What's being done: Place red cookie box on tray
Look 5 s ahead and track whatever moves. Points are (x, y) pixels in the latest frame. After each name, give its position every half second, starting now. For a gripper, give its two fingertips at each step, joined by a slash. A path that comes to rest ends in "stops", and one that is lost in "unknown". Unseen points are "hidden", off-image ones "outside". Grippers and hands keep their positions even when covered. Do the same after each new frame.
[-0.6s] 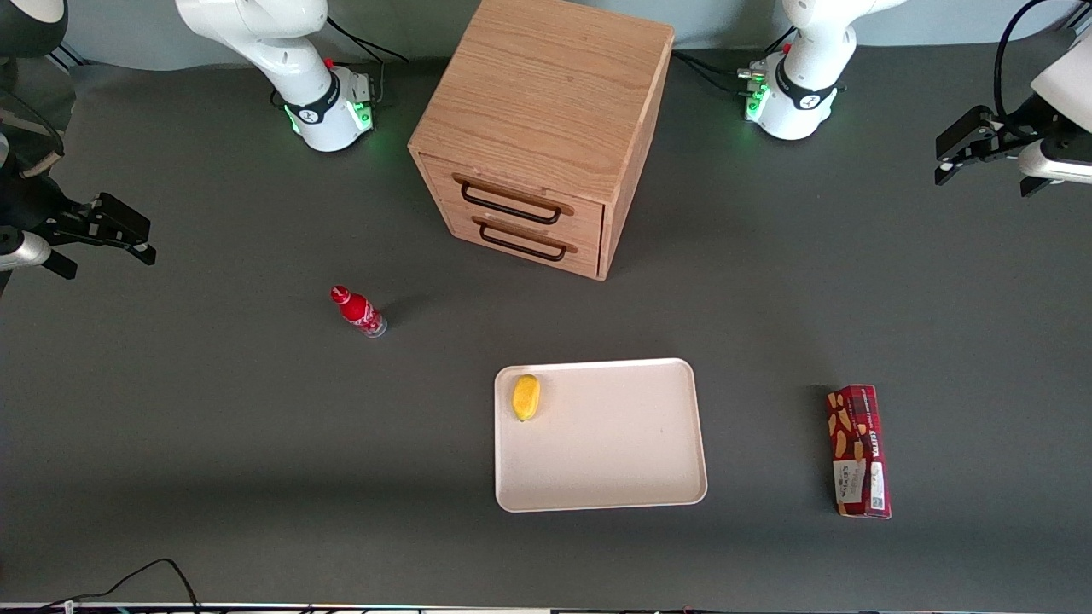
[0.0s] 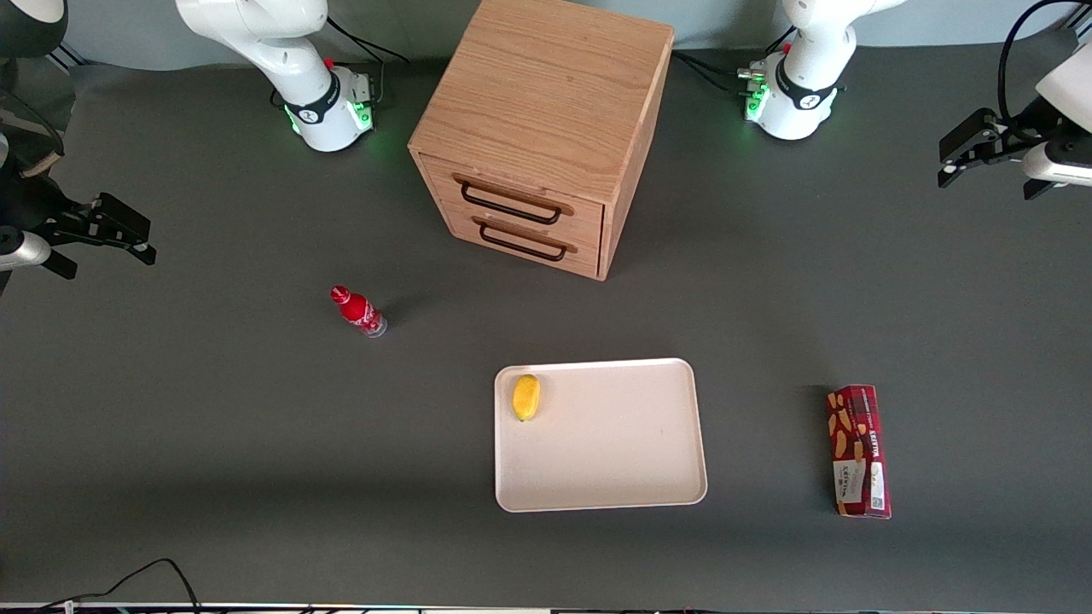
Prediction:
red cookie box: (858, 450) (858, 450) (858, 450) (858, 450) (862, 450) (879, 451) (865, 422) (775, 391) (695, 411) (679, 417) (664, 424)
gripper: (940, 184)/(1019, 195) (951, 264)/(1026, 277) (898, 395)/(961, 404) (851, 440)/(907, 447) (837, 451)/(879, 457) (860, 462)/(867, 463) (887, 425)/(894, 425) (768, 387)/(776, 387) (675, 423)/(681, 422) (657, 431)/(662, 430) (656, 432)/(661, 432)

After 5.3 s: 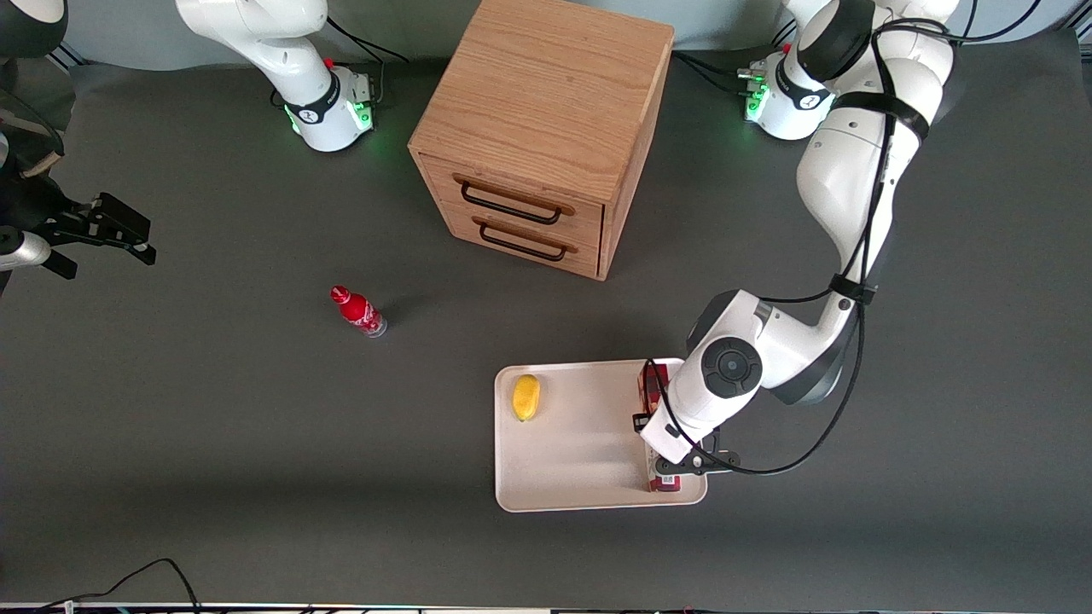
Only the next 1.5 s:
gripper: (654, 434)/(667, 433) (700, 429)/(754, 424) (822, 384)/(888, 387) (919, 304)/(994, 315)

